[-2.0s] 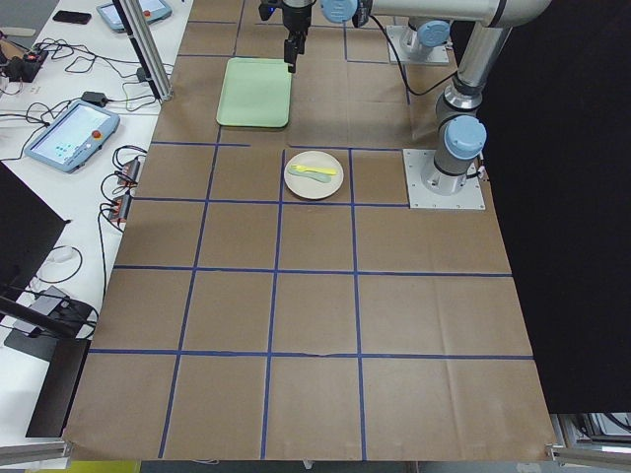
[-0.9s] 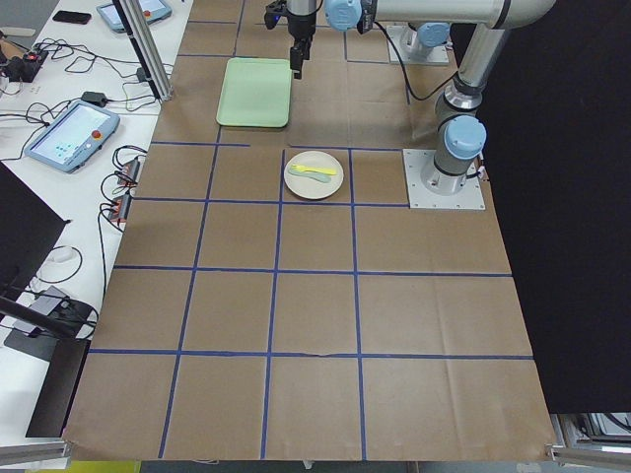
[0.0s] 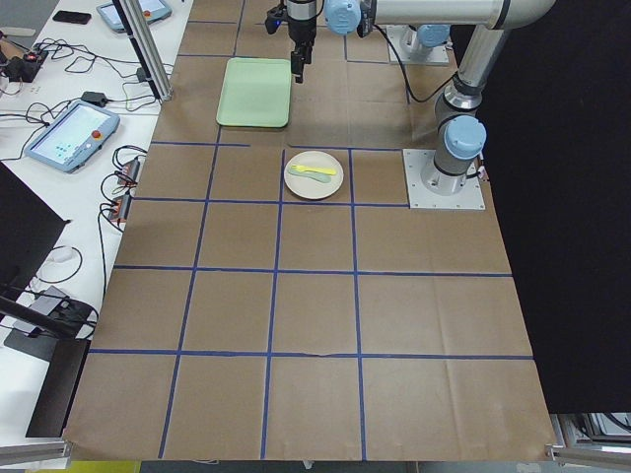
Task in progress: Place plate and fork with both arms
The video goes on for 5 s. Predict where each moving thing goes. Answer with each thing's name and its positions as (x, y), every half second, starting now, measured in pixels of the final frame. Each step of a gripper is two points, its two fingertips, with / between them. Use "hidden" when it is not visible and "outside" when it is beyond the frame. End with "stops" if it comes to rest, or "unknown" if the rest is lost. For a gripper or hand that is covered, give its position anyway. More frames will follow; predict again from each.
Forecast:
white round plate: (314, 174) (314, 174) (314, 174) (314, 174) (314, 174) (314, 174) (314, 174) (313, 172) (305, 154) (298, 135) (287, 115)
yellow plastic fork: (314, 169) (314, 169) (314, 169) (314, 169) (314, 169) (314, 169) (314, 169) (313, 167) (305, 149) (298, 131) (287, 111)
pale green spoon: (312, 175) (312, 175) (312, 175) (312, 175) (312, 175) (312, 175) (312, 175) (311, 173) (303, 155) (296, 137) (291, 124)
robot's left gripper: (300, 83)/(307, 66) (308, 111)/(316, 92) (315, 149)/(319, 128) (313, 178)/(316, 156) (315, 198)/(317, 175) (311, 206)/(314, 184) (312, 207)/(314, 189) (315, 201)/(315, 194) (315, 196)/(315, 195) (307, 175)/(307, 174) (289, 133)/(289, 132)

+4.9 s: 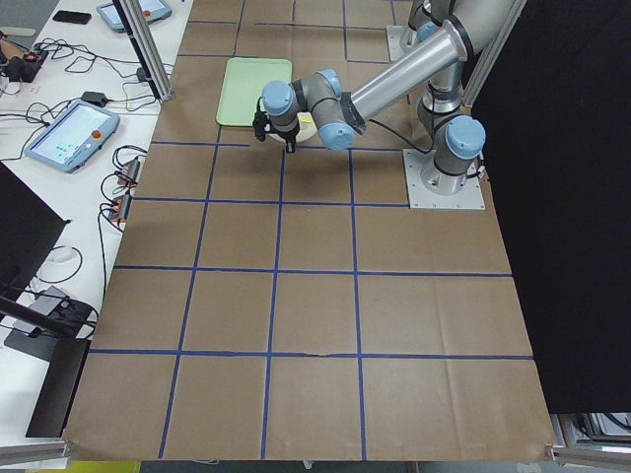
white round plate: (293, 122) (273, 98) (261, 90) (256, 89) stops
yellow plastic fork: (293, 118) (273, 94) hidden hidden hidden (252, 89) stops
pale green spoon: (291, 124) hidden hidden hidden hidden (251, 95) stops
robot's left gripper: (294, 143)/(293, 142) (275, 117)/(275, 116) (266, 109)/(265, 108) (261, 108)/(261, 107) (260, 110)/(260, 108) (261, 111)/(258, 96) (270, 91)/(266, 71) (293, 71)/(293, 52) (309, 69)/(312, 50) (314, 75)/(316, 57) (313, 76)/(316, 57)
robot's right gripper: outside outside outside outside outside outside outside outside outside outside (272, 29)/(273, 14)

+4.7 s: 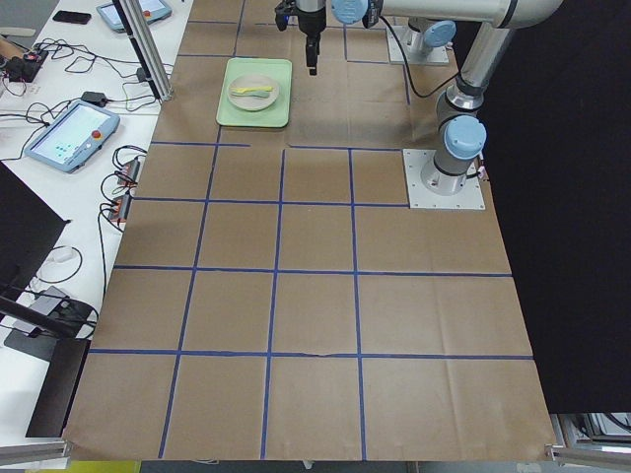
yellow plastic fork: (252, 89) (252, 89) (252, 89) (252, 89) (252, 89) (252, 89) (252, 87) (252, 85) (251, 84) (252, 74) (252, 67)
robot's right gripper: (285, 9)/outside (266, 42)/(268, 27) (254, 65)/(257, 50) (249, 80)/(251, 67) (251, 87)/(252, 78) (253, 90)/(254, 81) (254, 92)/(255, 83) (254, 92)/(255, 85) (254, 88)/(254, 86) (252, 83)/(253, 81) (256, 67)/(256, 65)

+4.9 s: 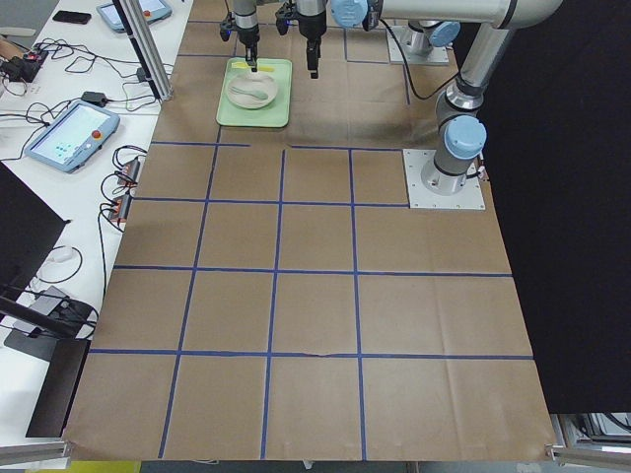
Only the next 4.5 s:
robot's right gripper: (255, 72)/(255, 70) (258, 54)/(258, 52) (255, 65)/(255, 64) (255, 69)/(255, 68) (254, 71)/(255, 65) (252, 60)/(254, 47) (264, 26)/(265, 12) (287, 4)/outside outside outside

